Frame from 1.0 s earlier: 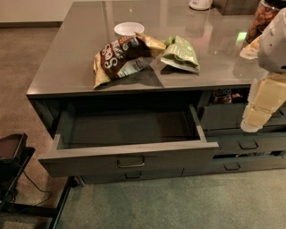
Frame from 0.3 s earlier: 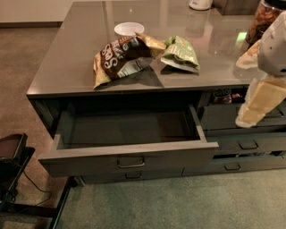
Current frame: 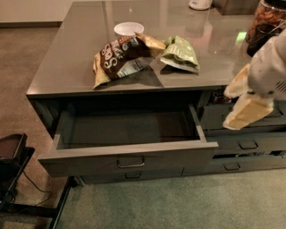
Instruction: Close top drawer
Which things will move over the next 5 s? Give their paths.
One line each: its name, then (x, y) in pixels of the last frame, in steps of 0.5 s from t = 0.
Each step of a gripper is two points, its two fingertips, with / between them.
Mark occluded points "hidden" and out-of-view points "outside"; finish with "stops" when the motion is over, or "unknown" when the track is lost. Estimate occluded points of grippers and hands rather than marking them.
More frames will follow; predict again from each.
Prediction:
gray drawer with metal handle: (128, 140) (128, 140) (128, 140) (128, 140) (128, 140) (128, 140) (128, 140) (128, 140) (128, 140) (128, 139) (127, 135)
robot gripper with yellow fingers: (226, 93)/(228, 126) (203, 138)/(204, 146) (183, 170)/(186, 173) (178, 180)/(181, 183) (175, 183)/(178, 187) (172, 182)/(174, 186) (172, 174)/(172, 178) (171, 167)/(171, 171) (170, 165)/(170, 170) (168, 159)/(168, 163) (165, 153)/(165, 157)

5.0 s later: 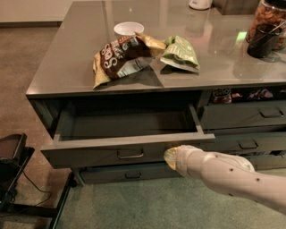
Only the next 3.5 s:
gray drawer with metal handle: (127, 135) (127, 130) (127, 126) (127, 122) (127, 119) (127, 116) stops
robot gripper with yellow fingers: (165, 153)/(165, 157) (163, 147)/(163, 151) (162, 144)/(162, 148) (160, 139)/(160, 143) (159, 134)/(159, 138) (158, 128)/(158, 132) (157, 129)/(158, 133) (160, 143)/(161, 147)

